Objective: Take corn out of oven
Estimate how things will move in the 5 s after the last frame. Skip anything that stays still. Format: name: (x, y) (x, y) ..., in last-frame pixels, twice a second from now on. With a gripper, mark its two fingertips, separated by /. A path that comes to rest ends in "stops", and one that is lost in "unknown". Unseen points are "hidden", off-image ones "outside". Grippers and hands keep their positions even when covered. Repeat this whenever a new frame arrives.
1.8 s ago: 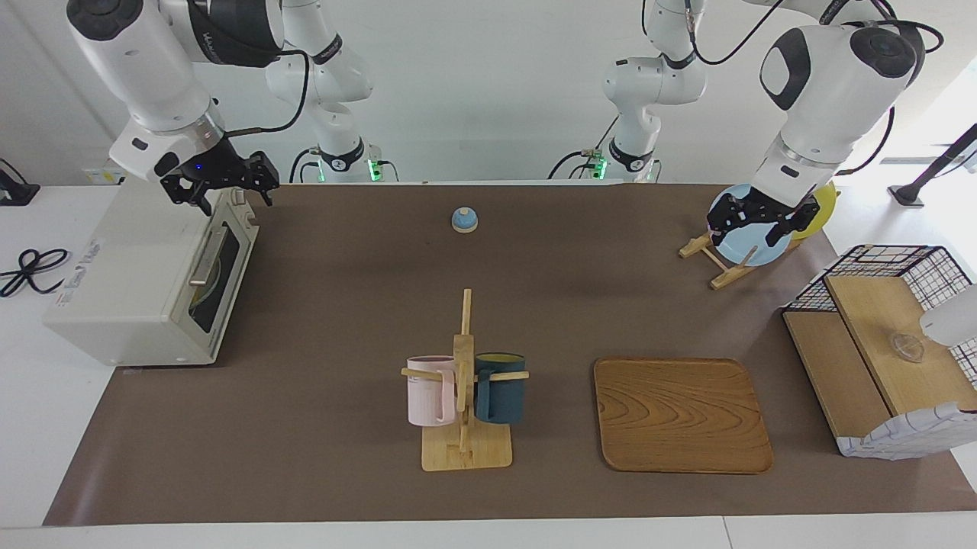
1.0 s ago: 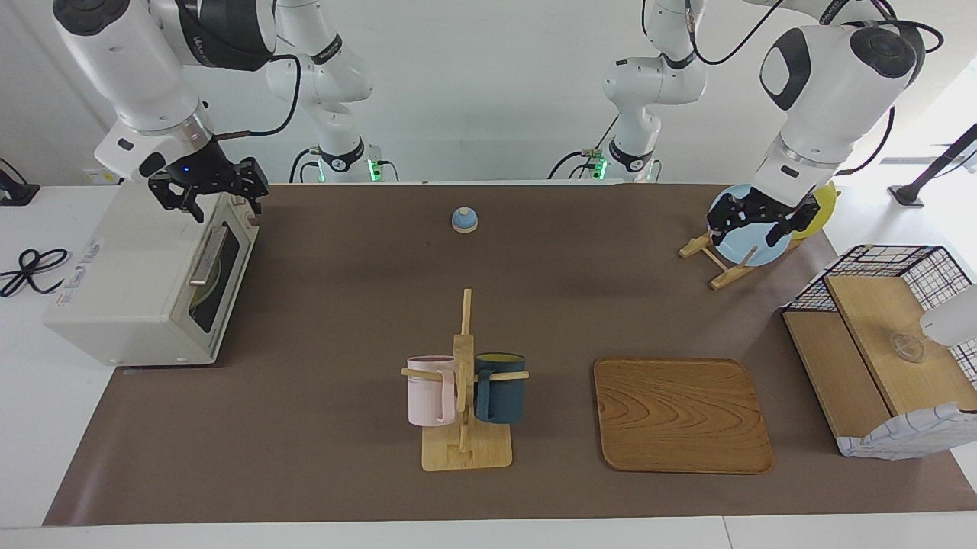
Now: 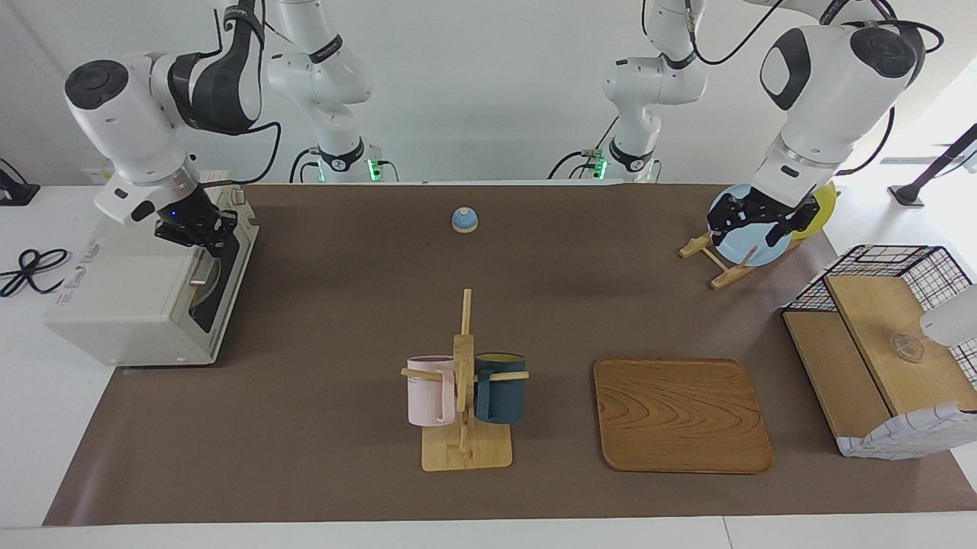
toaster oven door: (221, 276) (221, 276) (221, 276) (221, 276) (224, 275) (234, 276) (250, 283) (260, 291) (266, 298) stops
yellow corn cob: hidden hidden hidden hidden (194, 271) (196, 271) (207, 270) (216, 271) (222, 272) stops
robot's right gripper: (216, 253)/(217, 253) (213, 254)/(213, 254) (207, 253)/(208, 253) (207, 253)/(208, 253) (221, 255)/(222, 255) (242, 260)/(243, 260) (287, 284)/(287, 284) (302, 297)/(303, 297) (309, 304)/(309, 303) (313, 305)/(313, 305) (335, 291)/(335, 291)

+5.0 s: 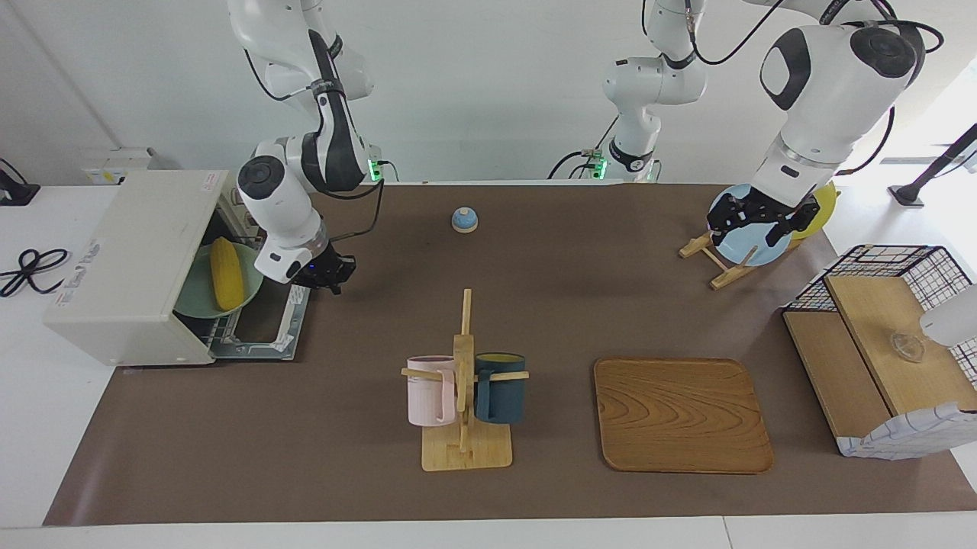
green plate: (217, 281) (217, 281) (217, 281) (216, 278) (219, 278) (244, 282) (322, 273) (385, 284) (448, 295) (462, 297) (465, 296)
yellow corn cob: (226, 273) (226, 273) (226, 273) (225, 273) (226, 275) (243, 278) (312, 271) (380, 282) (448, 292) (464, 294) (467, 293)
robot's right gripper: (336, 293)/(337, 293) (269, 273)/(276, 272) (255, 270)/(268, 269) (255, 273)/(267, 272) (259, 270)/(263, 269) (283, 265)/(284, 265) (373, 254)/(374, 254) (466, 258)/(467, 258) (495, 290)/(496, 290) (501, 288)/(509, 288) (446, 268)/(488, 267)

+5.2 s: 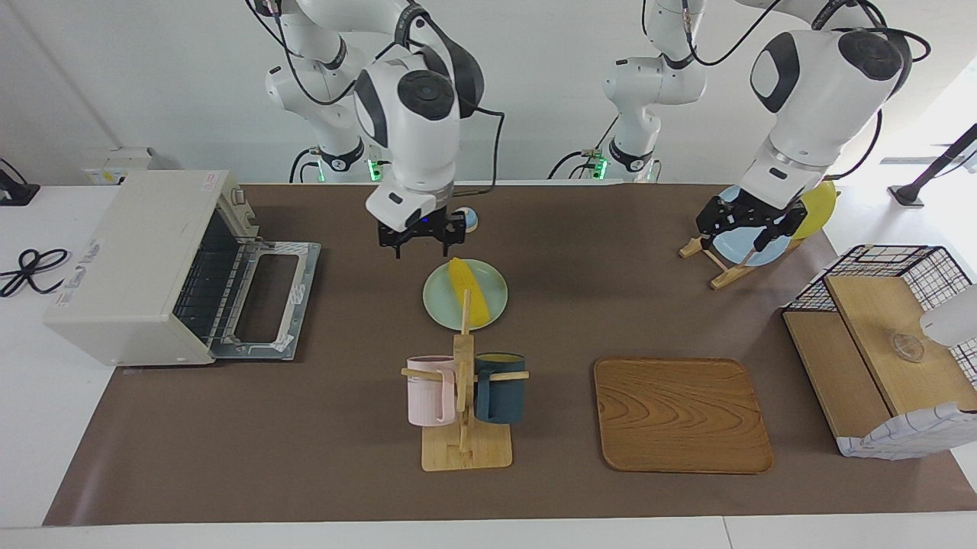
toaster oven door: (267, 300) (267, 300) (267, 300) (267, 300) (264, 297) (248, 284) (229, 276) stops
yellow corn cob: (469, 293) (469, 293) (469, 293) (469, 293) (470, 293) (475, 295) (534, 307) (626, 351) (676, 409) (675, 420) (675, 421)
robot's left gripper: (705, 247)/(755, 248) (592, 270)/(638, 271) (486, 282)/(528, 280) (451, 296)/(490, 293) (447, 297)/(484, 293) (455, 300)/(477, 297) (505, 297)/(529, 294) (632, 349)/(656, 347) (664, 412)/(688, 408) (662, 423)/(687, 421) (661, 421)/(705, 418)
robot's right gripper: (396, 256)/(439, 254) (362, 276)/(366, 276) (323, 279)/(324, 279) (322, 278)/(323, 278) (316, 277)/(317, 277) (288, 255)/(288, 255) (226, 242)/(227, 242) (222, 231)/(228, 230) (241, 207)/(254, 206) (234, 205)/(254, 204) (223, 203)/(278, 200)

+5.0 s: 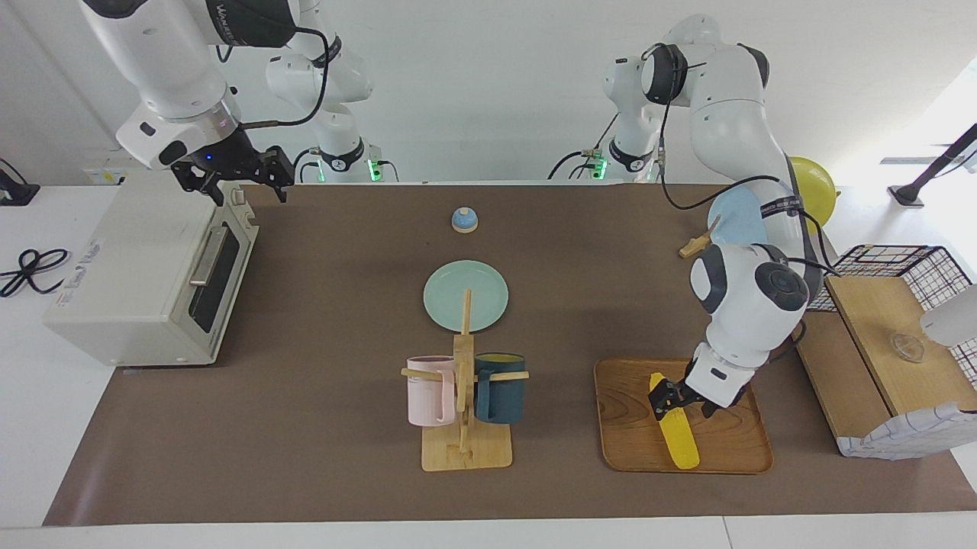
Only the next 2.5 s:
robot's left gripper: (662, 419)/(706, 416) (706, 362)/(753, 356) (732, 277)/(780, 271) (732, 221)/(778, 216) (726, 226)/(771, 220) (734, 236)/(780, 230)
robot's right gripper: (223, 202)/(280, 199) (222, 190)/(281, 189) stops

